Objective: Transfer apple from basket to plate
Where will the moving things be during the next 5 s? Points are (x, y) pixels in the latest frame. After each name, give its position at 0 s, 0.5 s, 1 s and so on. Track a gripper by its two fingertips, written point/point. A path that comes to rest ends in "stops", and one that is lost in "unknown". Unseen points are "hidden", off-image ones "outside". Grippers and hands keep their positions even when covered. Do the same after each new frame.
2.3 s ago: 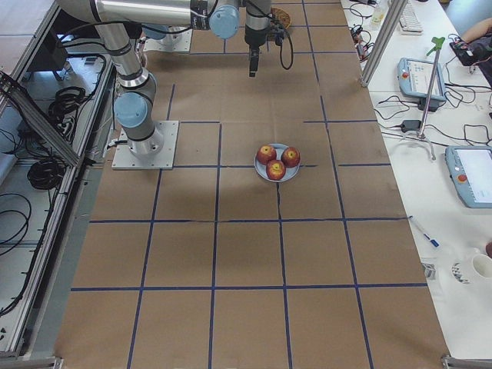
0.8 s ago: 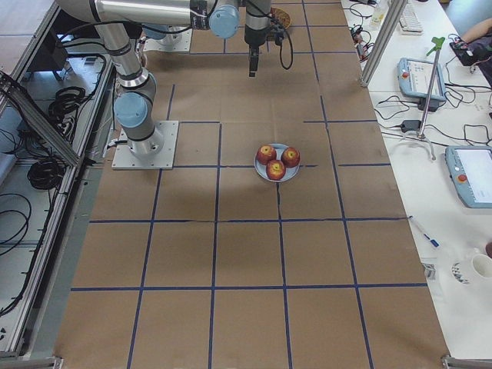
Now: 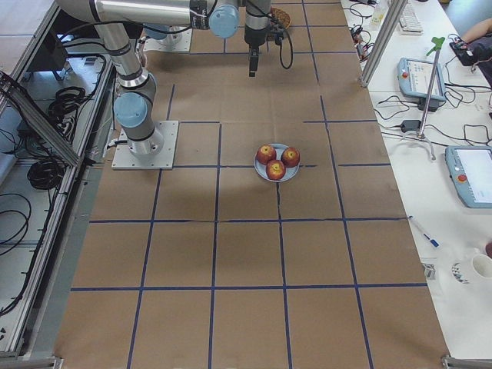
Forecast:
red-yellow apple: hidden hidden hidden hidden hidden hidden hidden hidden hidden (283, 17) (280, 37)
robot's left gripper: outside/(260, 6) (275, 4)/(269, 12) (280, 10)/(272, 18) (274, 17)/(266, 24) (269, 21)/(262, 27) (268, 22)/(261, 28) (268, 24)/(263, 30) (271, 23)/(267, 27) (275, 20)/(271, 25) (277, 33)/(274, 39) (280, 64)/(277, 71)

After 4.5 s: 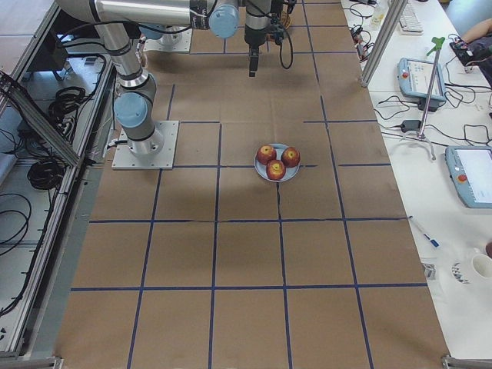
red-yellow apple: (283, 17) (280, 37) (277, 57) (274, 77) stops
robot's left gripper: (277, 33)/(274, 39) (280, 64)/(277, 71) (279, 75)/(276, 82) (276, 77)/(273, 84) (277, 75)/(272, 85) (281, 62)/(276, 74) (275, 17)/(271, 28) outside outside outside outside
robot's right gripper: (252, 61)/(252, 76) (252, 61)/(252, 76) (252, 61)/(252, 76) (252, 61)/(252, 76) (252, 61)/(252, 76) (252, 61)/(252, 77) (251, 62)/(252, 77) (255, 60)/(255, 75) (273, 49)/(272, 63) (286, 43)/(285, 56) (288, 53)/(287, 65)

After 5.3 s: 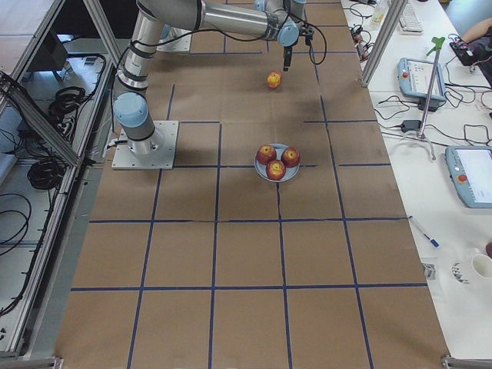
red-yellow apple: (274, 80) (274, 80) (274, 80) (277, 75) (283, 64) (288, 75) (289, 108) (282, 134) (279, 147) stops
robot's right gripper: (285, 62)/(285, 74) (280, 73)/(279, 86) (275, 76)/(275, 88) (276, 79)/(276, 87) (285, 66)/(285, 74) (293, 69)/(294, 77) (291, 108)/(295, 119) (279, 135)/(283, 146) (276, 148)/(280, 159) (274, 150)/(277, 162) (274, 145)/(280, 163)

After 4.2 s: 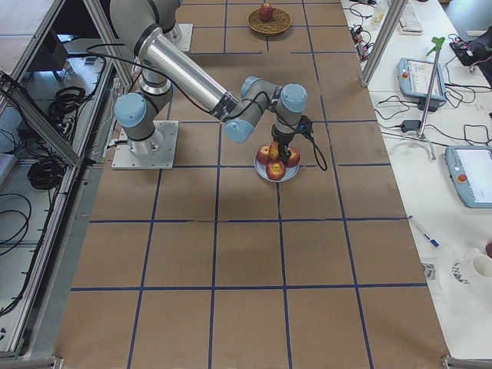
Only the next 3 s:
robot's right gripper: (276, 149)/(279, 161) (274, 150)/(277, 162) (277, 143)/(283, 161) (290, 127)/(298, 145) (296, 93)/(304, 111) (282, 56)/(284, 73) (266, 56)/(267, 71)

